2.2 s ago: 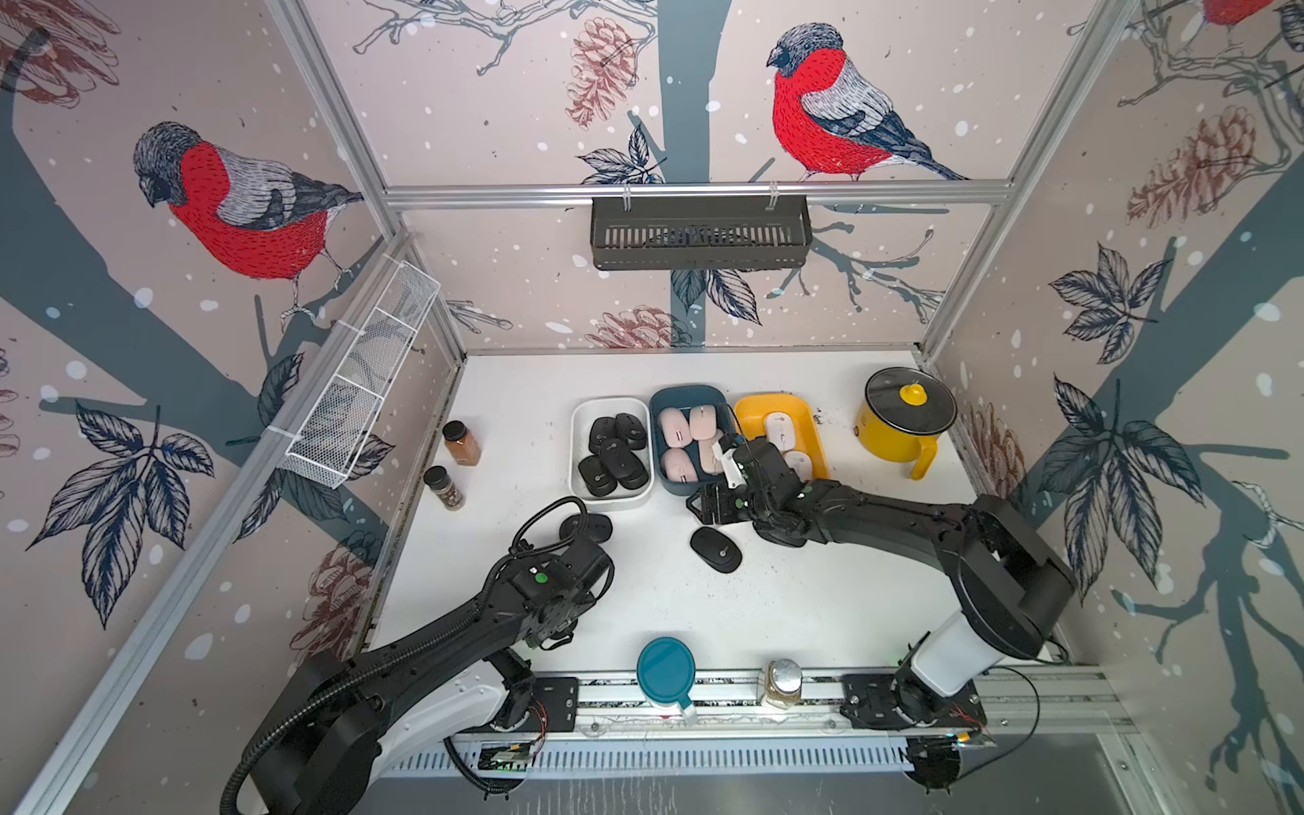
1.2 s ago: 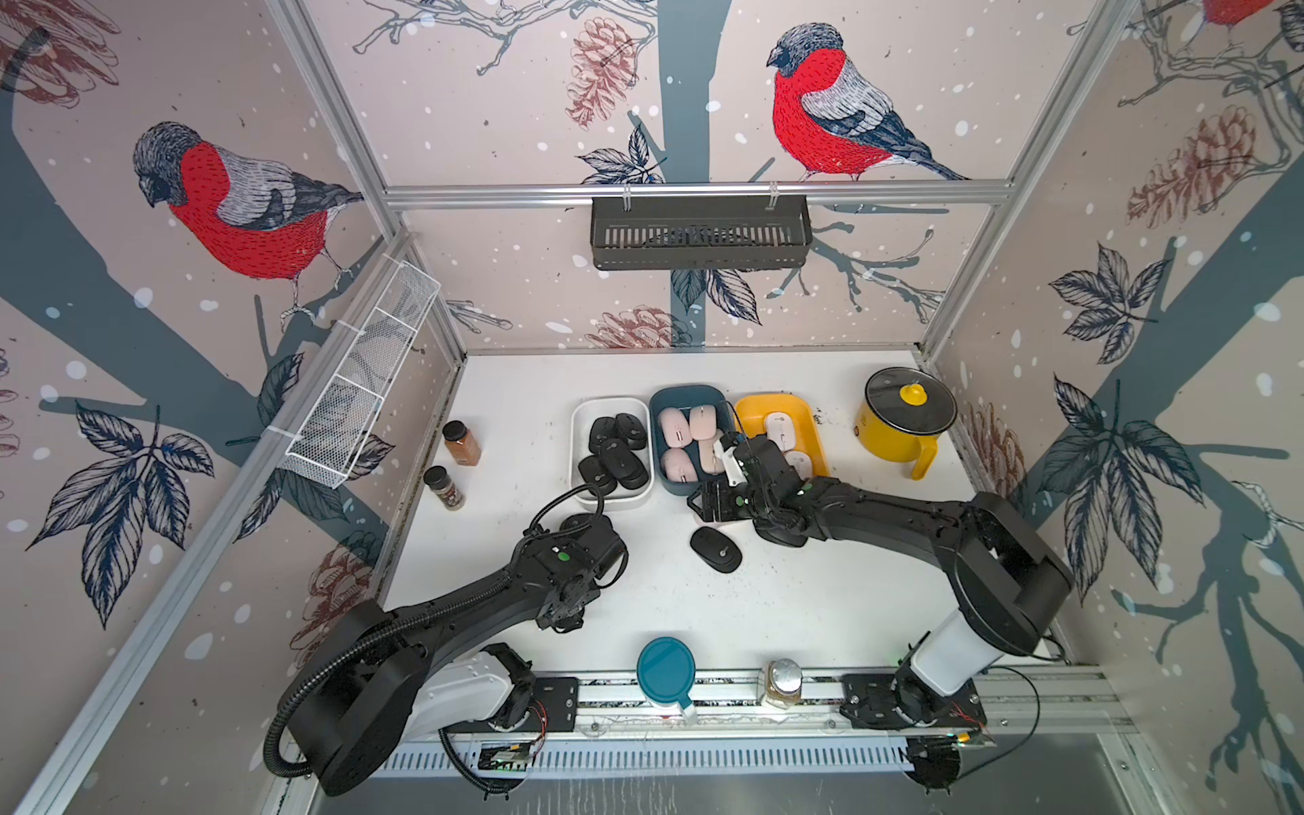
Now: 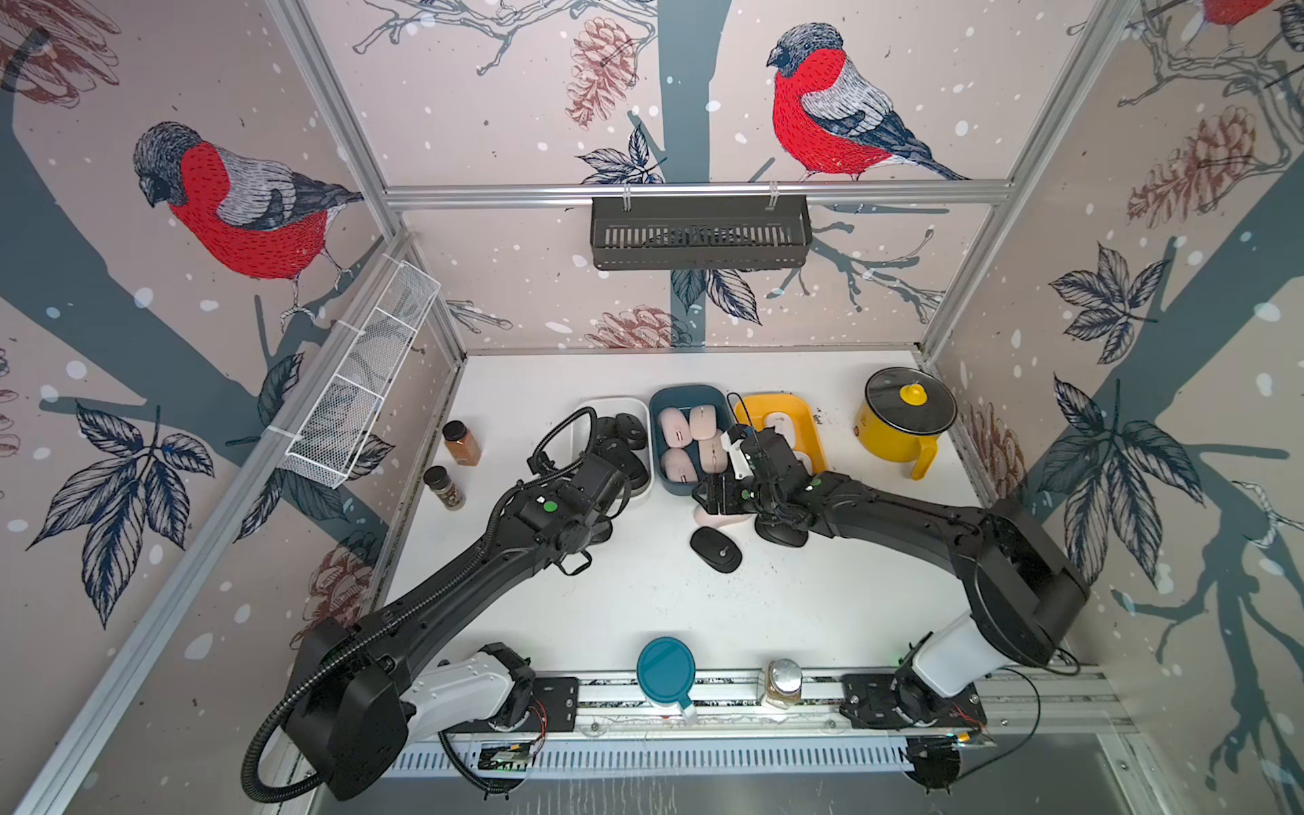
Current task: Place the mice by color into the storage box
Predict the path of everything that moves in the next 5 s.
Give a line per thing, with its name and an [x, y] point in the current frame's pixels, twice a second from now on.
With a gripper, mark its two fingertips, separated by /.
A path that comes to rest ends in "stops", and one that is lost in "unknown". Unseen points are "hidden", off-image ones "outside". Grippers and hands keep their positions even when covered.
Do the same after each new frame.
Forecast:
black mouse: [593, 528] hidden hidden hidden hidden hidden hidden hidden [623, 453] stops
robot's left gripper: [557, 526]/[586, 510] [574, 470]/[604, 460] [580, 441]/[609, 433] [587, 433]/[615, 427] [589, 426]/[616, 421] [594, 423]/[621, 418] [599, 421]/[625, 416] [596, 423]/[627, 416] [589, 405]/[625, 394] [568, 437]/[605, 422] [562, 449]/[600, 434]
robot's right gripper: [693, 492]/[723, 492] [702, 486]/[731, 487] [706, 482]/[736, 484] [713, 482]/[743, 484] [722, 481]/[753, 484] [726, 482]/[757, 485] [727, 483]/[758, 487] [726, 484]/[757, 488] [722, 490]/[753, 492] [697, 534]/[730, 524] [692, 552]/[723, 538]

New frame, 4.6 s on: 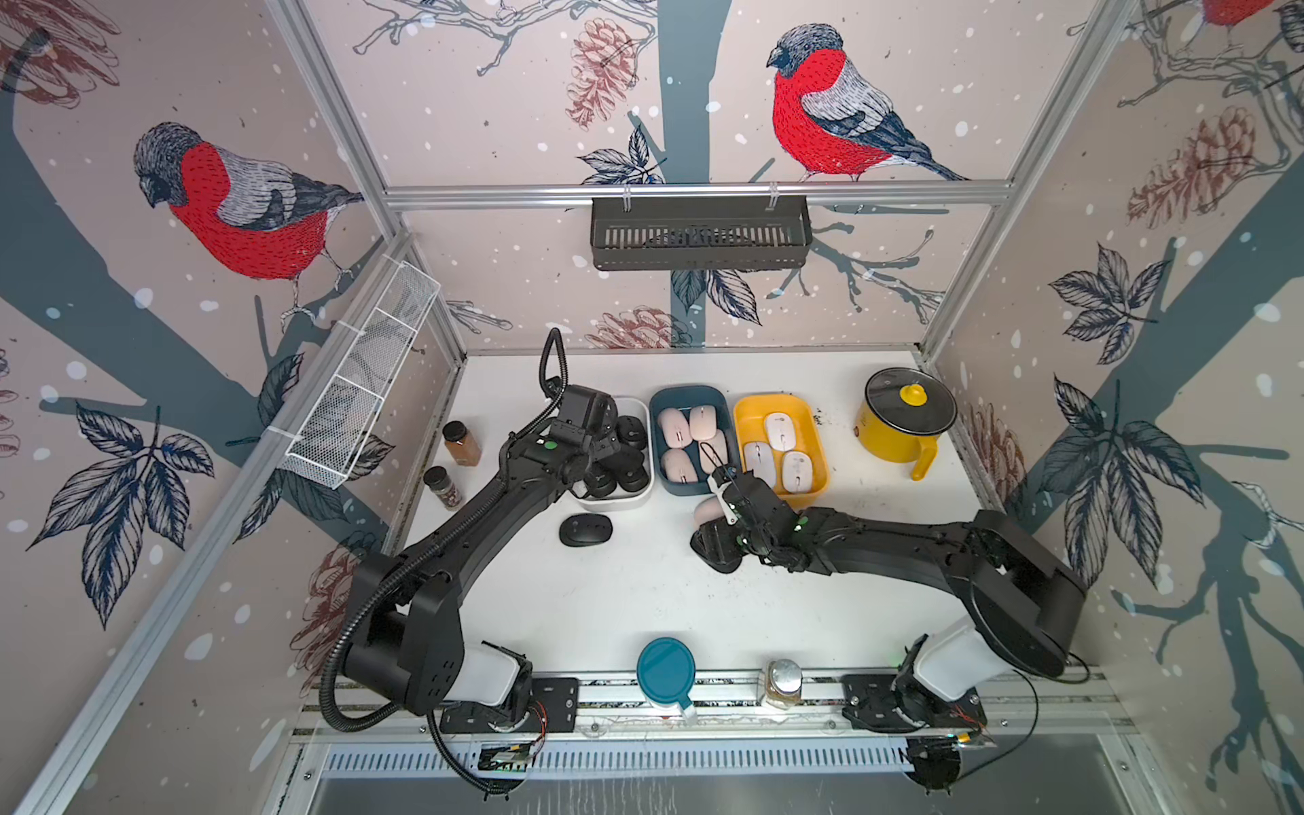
black mouse: [715, 548] [713, 551] [711, 554] [708, 548] [703, 538] [682, 502] [662, 468] [650, 455] [637, 442] [628, 432] [629, 431]
robot's left gripper: [564, 442]/[602, 427] [562, 452]/[600, 436] [561, 455]/[599, 439] [564, 447]/[603, 434] [561, 430]/[603, 425] [549, 431]/[593, 427] [542, 435]/[586, 431] stops
robot's right gripper: [696, 537]/[728, 526] [691, 555]/[722, 540] [691, 559]/[721, 544] [696, 555]/[720, 544] [685, 539]/[711, 532] [664, 500]/[690, 494] [640, 457]/[665, 452] [629, 435]/[654, 431] [616, 430]/[640, 426] stops

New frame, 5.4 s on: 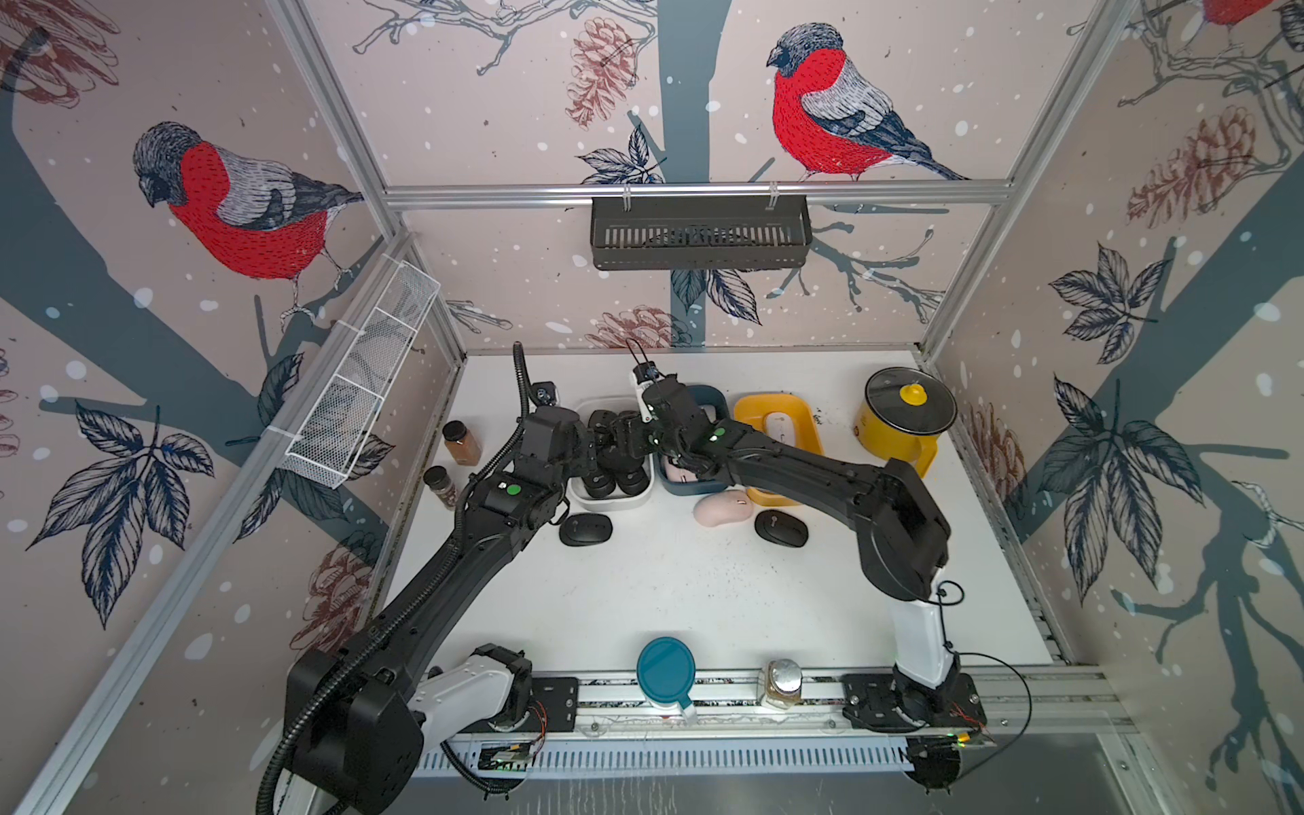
black mouse: [780, 528] [780, 528] [780, 528] [780, 528] [767, 534] [754, 540] [738, 552] [728, 558] [730, 551] [734, 540] [738, 528]
robot's right gripper: [613, 424]/[644, 416] [718, 474]/[749, 469] [796, 504]/[827, 508] [788, 520]/[821, 525] [774, 517]/[807, 519] [745, 528]/[778, 523] [725, 556]/[759, 547] [717, 570]/[754, 557] [715, 559]/[748, 547] [719, 556]/[745, 547] [722, 534]/[749, 529]

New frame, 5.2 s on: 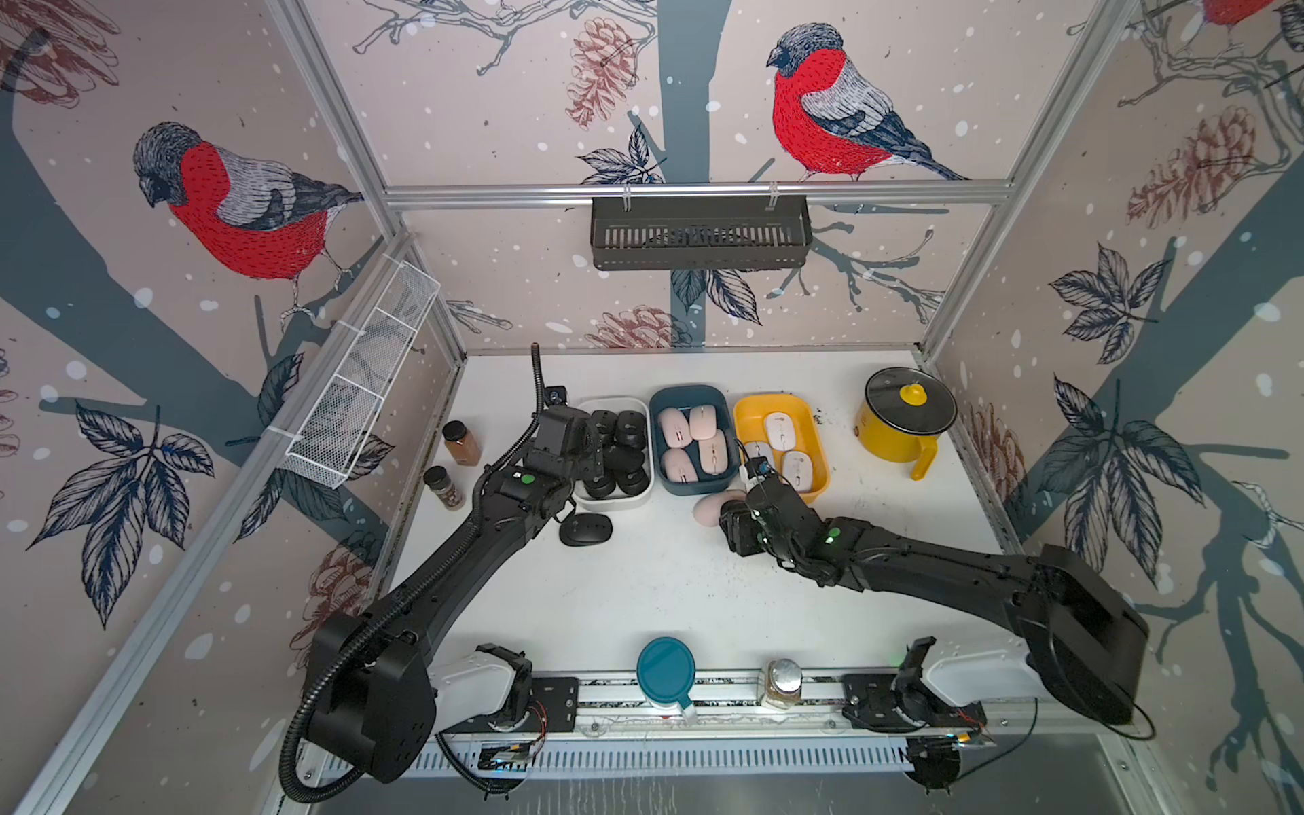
black mouse: [740, 524] [715, 495] [685, 471] [654, 467] [631, 467] [605, 468] [599, 471] [597, 471] stops
robot's right gripper: [721, 520]/[747, 516] [697, 488]/[722, 484] [667, 467]/[692, 462] [632, 459]/[656, 452] [613, 461]/[638, 453] [599, 462]/[623, 454] [588, 461]/[613, 453] [581, 458]/[608, 450] [583, 459]/[612, 450] [614, 479]/[644, 468] [602, 546]/[629, 523]

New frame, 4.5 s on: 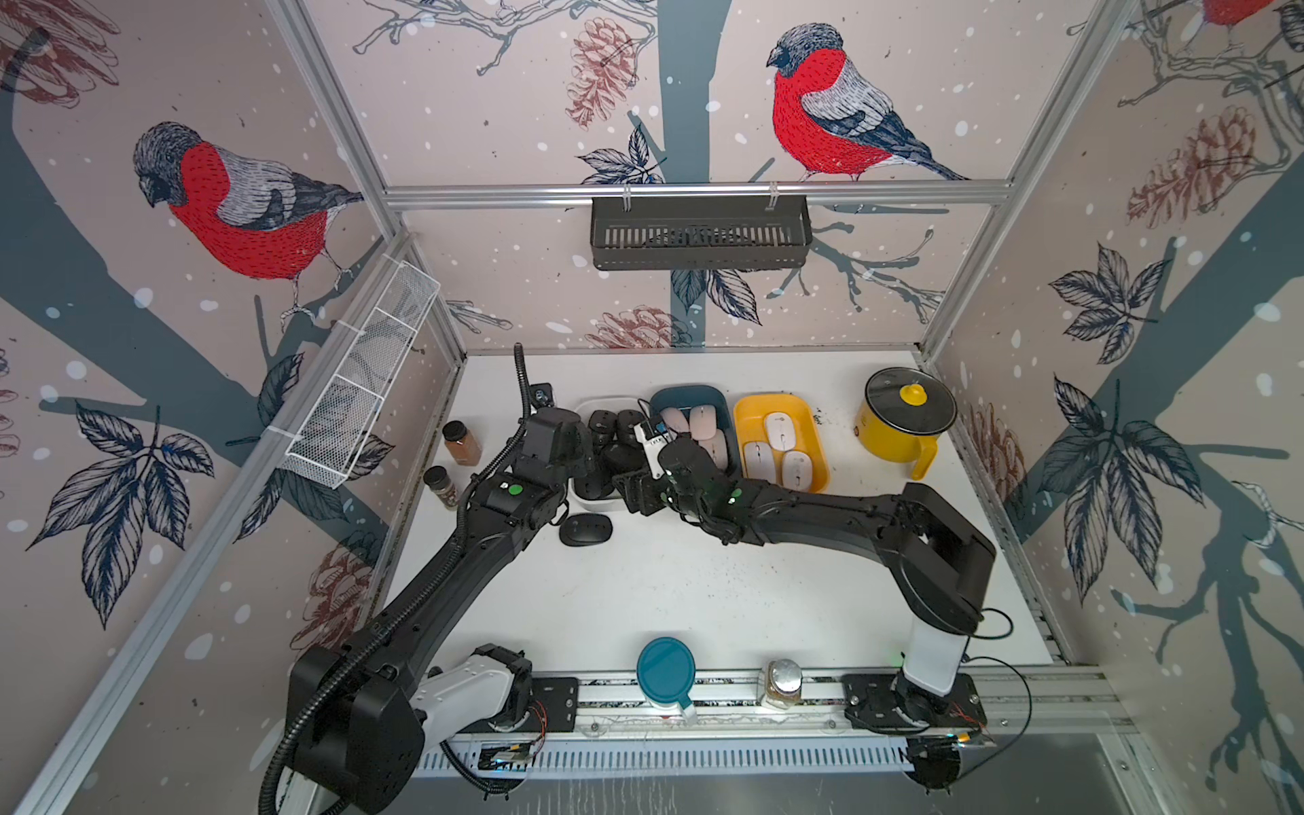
black mouse: [585, 530] [585, 530] [585, 530] [579, 533] [569, 543] [562, 551] [559, 554] [570, 556] [599, 553] [628, 528] [627, 505]
robot's left gripper: [533, 438]/[578, 433] [534, 439]/[579, 434] [534, 439]/[579, 434] [535, 439]/[579, 434] [535, 441]/[581, 436] [527, 463]/[573, 457] [526, 467]/[573, 461] [526, 469]/[573, 463] [530, 453]/[577, 447] stops
robot's right gripper: [614, 479]/[644, 468] [602, 546]/[629, 523] [577, 542]/[604, 518] [570, 535]/[598, 512] [559, 561]/[585, 536] [551, 567]/[577, 540] [540, 565]/[566, 536] [553, 563]/[573, 542] [582, 560]/[604, 541] [613, 534]/[636, 520] [630, 486]/[653, 476]

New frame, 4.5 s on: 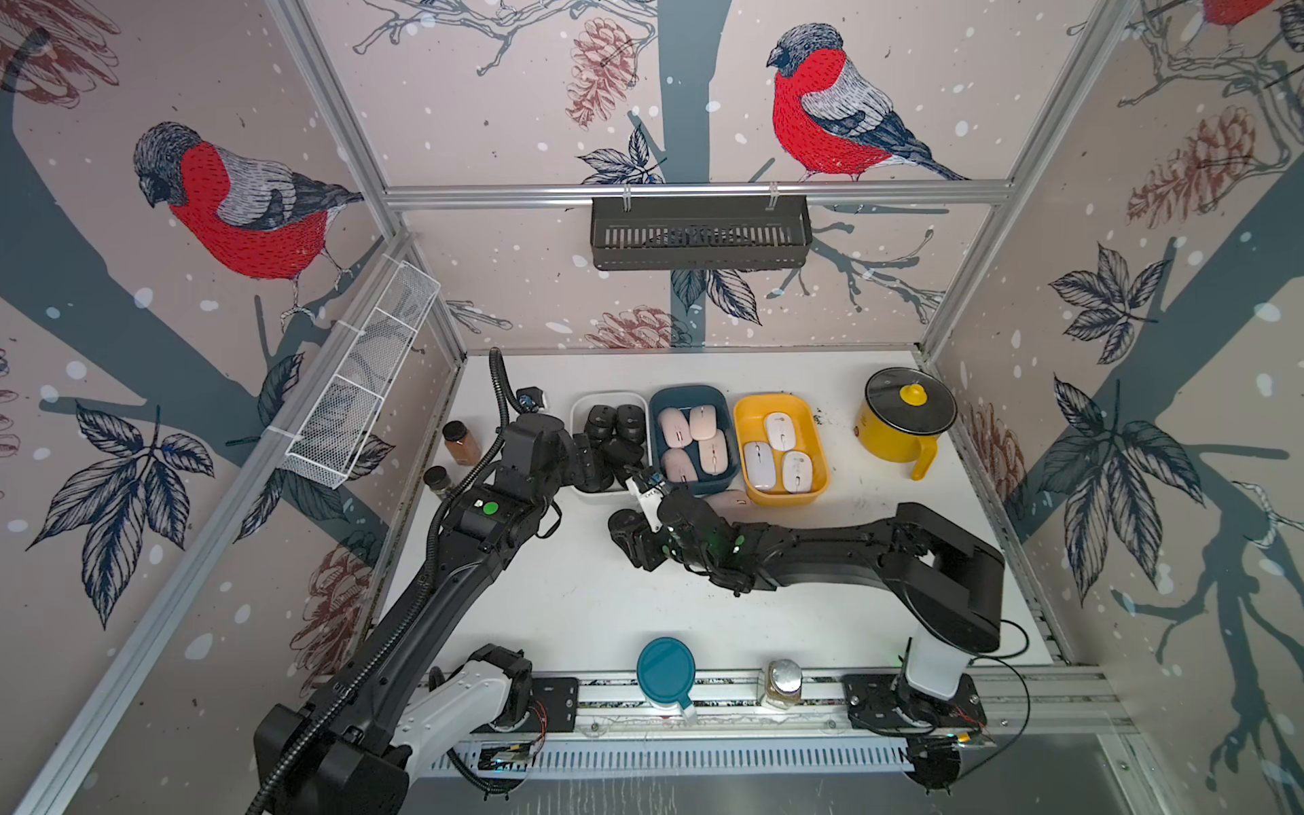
black mouse: [628, 530] [627, 507] [626, 484] [626, 460] stops
robot's left gripper: [538, 444]/[583, 437] [538, 447]/[583, 441] [533, 445]/[578, 437] [520, 448]/[563, 435] [524, 450]/[566, 438] [525, 451]/[567, 438] [531, 451]/[572, 440] [597, 453]/[632, 454] [665, 516]/[697, 528] [691, 505]/[723, 517] [703, 499]/[734, 514]
robot's right gripper: [613, 534]/[636, 520] [630, 486]/[653, 477] [621, 458]/[644, 449] [611, 458]/[633, 449] [603, 461]/[626, 451] [598, 461]/[622, 450] [597, 458]/[626, 444] [670, 461]/[698, 453] [751, 459]/[779, 459] stops

